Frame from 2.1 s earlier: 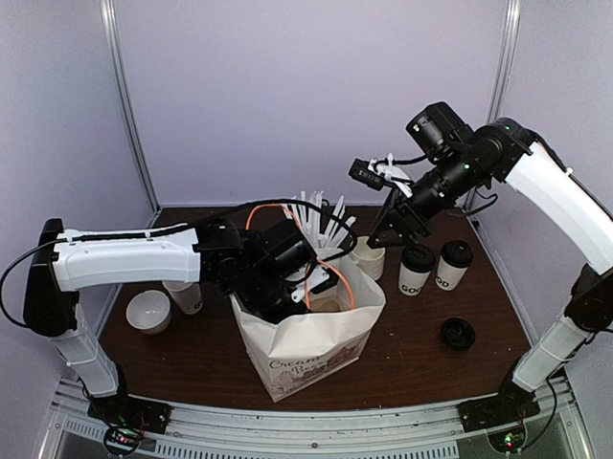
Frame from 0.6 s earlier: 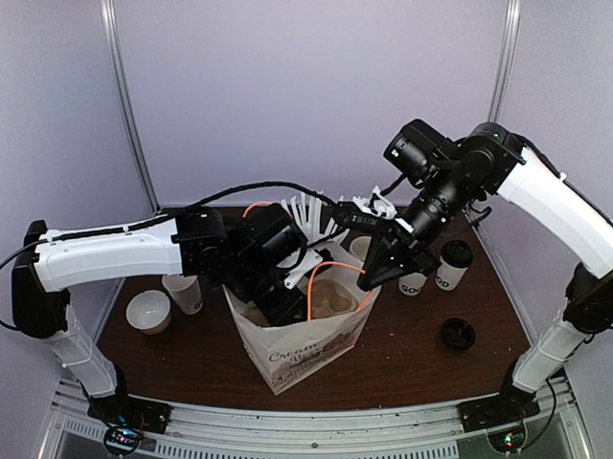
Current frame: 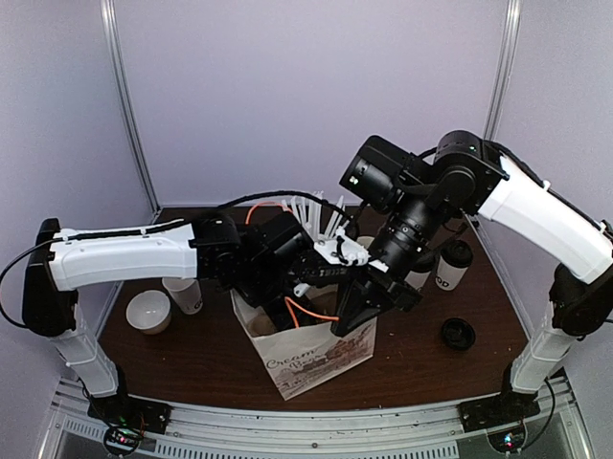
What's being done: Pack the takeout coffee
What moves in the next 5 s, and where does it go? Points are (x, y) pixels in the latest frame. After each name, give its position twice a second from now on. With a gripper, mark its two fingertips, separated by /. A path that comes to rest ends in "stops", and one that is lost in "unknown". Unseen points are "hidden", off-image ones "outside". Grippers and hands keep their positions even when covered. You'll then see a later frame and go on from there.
white paper bag with orange handles: (306, 329) (312, 334) (314, 335) (315, 335) (317, 335) (315, 335) (315, 334) (313, 329) (307, 302) (307, 310) (315, 330)
brown cardboard cup carrier: (298, 318) hidden hidden hidden hidden hidden hidden hidden (302, 316) (295, 297) (300, 307)
robot's left gripper: (305, 320)/(312, 329) (313, 338)/(319, 346) (311, 347)/(317, 355) (312, 351)/(317, 360) (313, 339)/(323, 356) (322, 316)/(332, 338) (292, 253)/(300, 278) (278, 222)/(296, 240) (307, 206)/(307, 207) (324, 247)/(325, 247) (335, 287)/(335, 287)
robot's right gripper: (336, 331)/(336, 331) (324, 316)/(323, 315) (317, 318)/(315, 315) (317, 319)/(315, 316) (318, 320)/(316, 317) (323, 324)/(322, 322) (327, 323)/(325, 321) (328, 323)/(327, 321) (338, 322)/(329, 306) (396, 278)/(372, 243) (413, 278)/(394, 252)

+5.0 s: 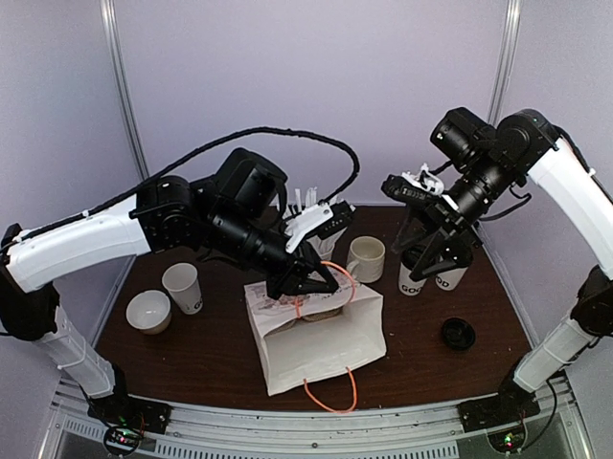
white paper bag with orange handles: (315, 330) (308, 291) (287, 277) stops
robot's left gripper: (335, 287)/(335, 287) (301, 228)/(301, 229) (271, 217)/(287, 235) (251, 192)/(282, 223) (246, 191)/(279, 220) (244, 189)/(277, 217) (244, 188)/(277, 216) (247, 189)/(279, 218) (243, 189)/(275, 218) (242, 189)/(275, 218) (238, 187)/(271, 216)
robot's right gripper: (413, 278)/(394, 252) (412, 246)/(407, 222) (419, 243)/(428, 223) (424, 254)/(430, 236) (420, 262)/(425, 243) (418, 262)/(423, 244) (418, 265)/(423, 242) (419, 260)/(423, 238) (417, 266)/(421, 247) (422, 275)/(424, 254) (423, 274)/(425, 254)

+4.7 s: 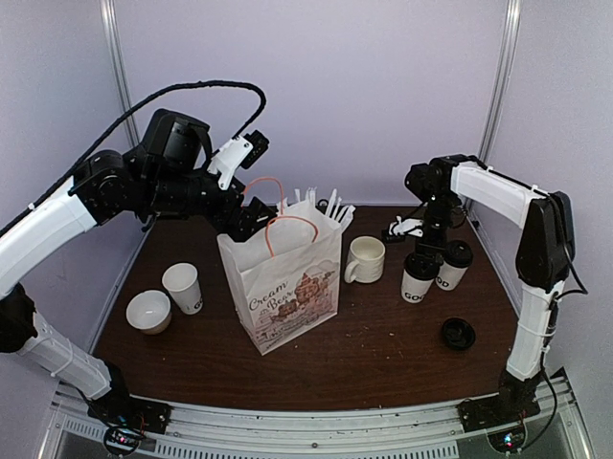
white paper bag with orange handles: (283, 276) (283, 276) (283, 276) (284, 277) (288, 280) (299, 290) (308, 313) (314, 327) (312, 326) stops
white coffee cup with black lid: (419, 278) (416, 254) (406, 220) (374, 194) (327, 208) (328, 266) (340, 304) (349, 328) hidden hidden hidden
robot's left gripper: (242, 189)/(275, 218) (227, 185)/(260, 213) (214, 195)/(247, 214) (254, 199)/(259, 202) (277, 189)/(277, 189) (304, 209)/(304, 209) (328, 234)/(328, 234) (329, 238)/(330, 240) (327, 240)/(329, 242) (326, 246)/(327, 248) (326, 245)/(328, 246)
robot's right gripper: (422, 275)/(424, 253) (424, 270)/(426, 249) (421, 215)/(425, 188) (394, 192)/(397, 159) (352, 214)/(351, 178) (348, 269)/(338, 232) (373, 309)/(355, 271) (366, 328)/(346, 291) (360, 325)/(342, 291) (350, 325)/(334, 292) (341, 315)/(326, 283)

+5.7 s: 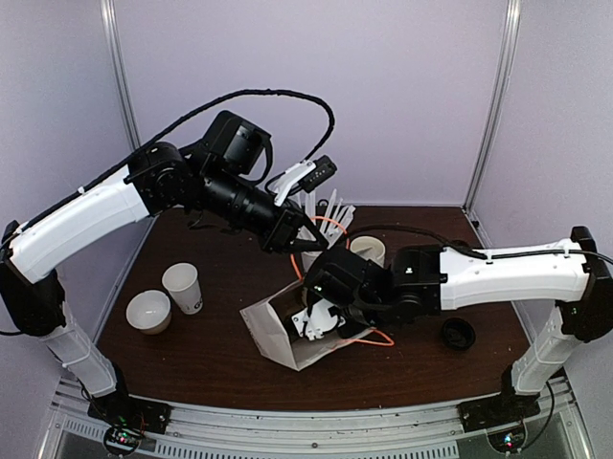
white paper bag with orange handles: (307, 317) (307, 306) (305, 296) (295, 288) (285, 285) (284, 286) (283, 287) (299, 299) (318, 317) (326, 321) (318, 313)
robot's left gripper: (325, 245)/(326, 247) (325, 246)/(326, 247) (297, 210)/(316, 228) (241, 189)/(266, 216) (226, 195)/(253, 224) (221, 195)/(248, 223) (221, 200)/(249, 228) (217, 198)/(246, 224) (228, 213)/(258, 232) (254, 223)/(278, 236) (292, 213)/(292, 213)
robot's right gripper: (337, 313)/(324, 281) (335, 313)/(322, 282) (330, 313)/(317, 282) (319, 301)/(308, 273) (315, 297)/(304, 271) (312, 299)/(301, 274) (311, 302)/(300, 275) (312, 308)/(299, 271) (315, 288)/(304, 246) (324, 281)/(313, 238) (342, 260)/(334, 215)

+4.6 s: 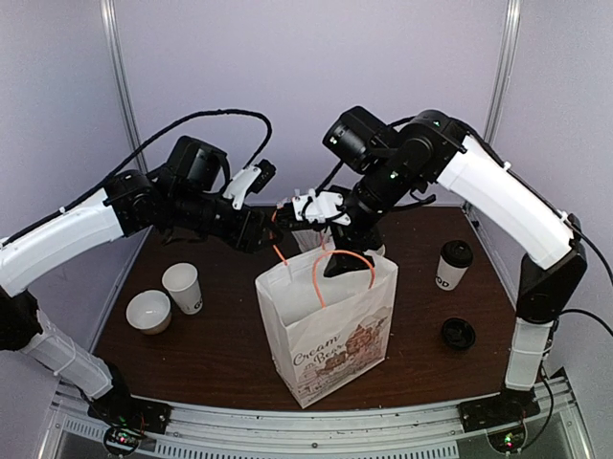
white paper bag with orange handles: (328, 322) (315, 309) (306, 299) (303, 292) stops
white coffee cup with black lid: (453, 265) (453, 265) (453, 265) (453, 265) (454, 266) (455, 267) (419, 307) (379, 351) (320, 381) (304, 371) (304, 371)
robot's left gripper: (265, 229)/(281, 237) (298, 205)/(299, 205) (298, 196)/(299, 196) (295, 189)/(298, 190) (286, 184)/(304, 193) (281, 176)/(299, 185) (263, 164)/(286, 176) (222, 152)/(253, 164) (199, 151)/(231, 163) (204, 162)/(232, 177) (226, 198)/(240, 221)
robot's right gripper: (328, 275)/(318, 229) (360, 242)/(357, 199) (430, 236)/(439, 210) (449, 249)/(463, 228) (450, 258)/(463, 239) (453, 258)/(463, 243) (448, 259)/(455, 236) (426, 347)/(408, 314) (334, 382)/(310, 351) (316, 381)/(287, 344) (329, 362)/(292, 315)

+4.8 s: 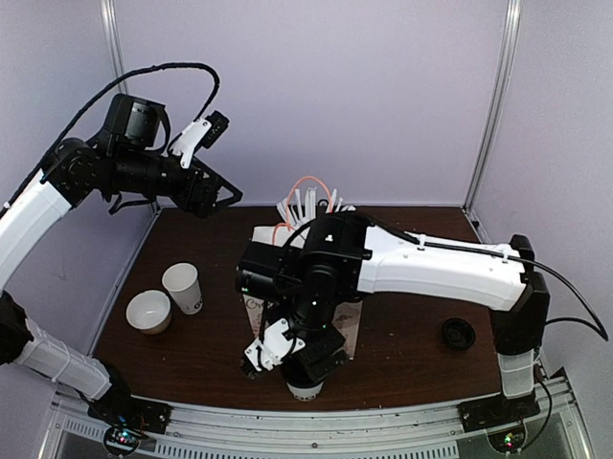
robot's left gripper: (217, 178)/(241, 197) (262, 260)/(255, 303) (324, 332)/(304, 374) (322, 347)/(299, 385) (322, 345)/(300, 381) (321, 346)/(298, 383) (323, 344)/(300, 382) (321, 347)/(299, 382) (318, 351)/(298, 383) (316, 354)/(295, 385) (319, 339)/(300, 375)
robot's right gripper: (315, 375)/(283, 334) (405, 309)/(371, 256) (439, 312)/(421, 270) (438, 304)/(425, 265) (436, 305)/(423, 268) (437, 310)/(423, 273) (436, 311)/(421, 274) (435, 313)/(421, 277) (435, 313)/(420, 278) (434, 314)/(419, 279) (409, 224)/(407, 190)

